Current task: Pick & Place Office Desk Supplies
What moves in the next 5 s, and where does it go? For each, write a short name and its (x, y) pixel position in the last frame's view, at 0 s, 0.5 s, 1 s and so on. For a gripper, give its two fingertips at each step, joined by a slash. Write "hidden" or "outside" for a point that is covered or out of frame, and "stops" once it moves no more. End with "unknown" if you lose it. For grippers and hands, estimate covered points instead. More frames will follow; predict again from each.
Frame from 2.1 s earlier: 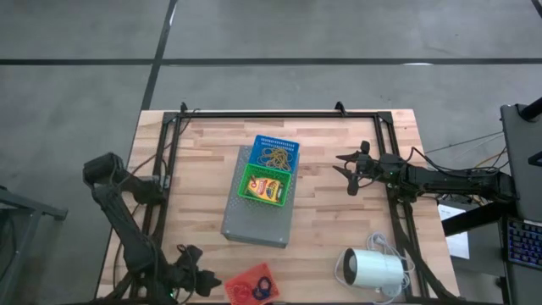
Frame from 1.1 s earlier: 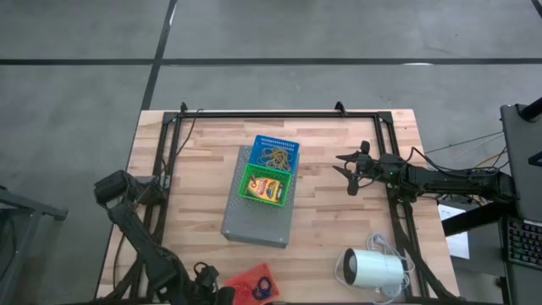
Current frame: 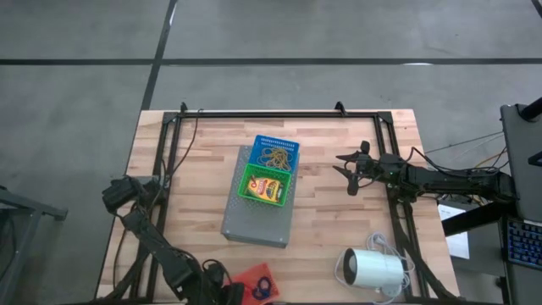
red basket with hair ties: (252, 287) (252, 289) (251, 291) (250, 294) (249, 300) (248, 297) (244, 289) (240, 281) (242, 262) (246, 240) (249, 218)
robot's left gripper: (227, 302)/(236, 303) (229, 302)/(232, 302) (230, 302)/(231, 302) (227, 303)/(228, 303) (224, 303)/(225, 303) (224, 303)/(225, 303) outside (216, 285)/(216, 285) (223, 251)/(224, 251) (225, 230)/(226, 230) (226, 212)/(227, 212)

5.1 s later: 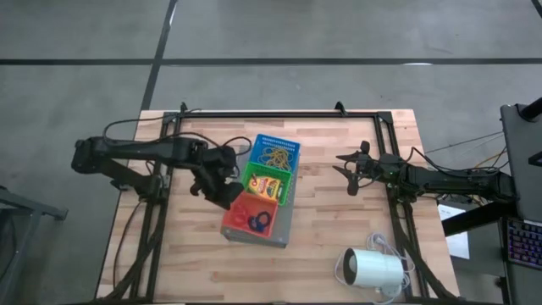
robot's left gripper: (227, 209)/(228, 209) (231, 205)/(232, 205) (233, 202)/(234, 202) (228, 206)/(229, 207) (225, 207)/(230, 207) (226, 203)/(230, 204) (223, 191)/(228, 192) (241, 165)/(242, 171) (252, 159)/(252, 166) (252, 164)/(251, 171) (231, 172)/(230, 180)

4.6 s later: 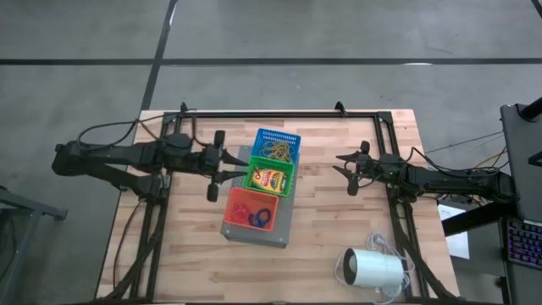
robot's left gripper: (249, 165)/(249, 172) (227, 173)/(226, 181) (213, 180)/(213, 187) (211, 168)/(212, 175) (209, 168)/(209, 175) (213, 171)/(213, 178) stops

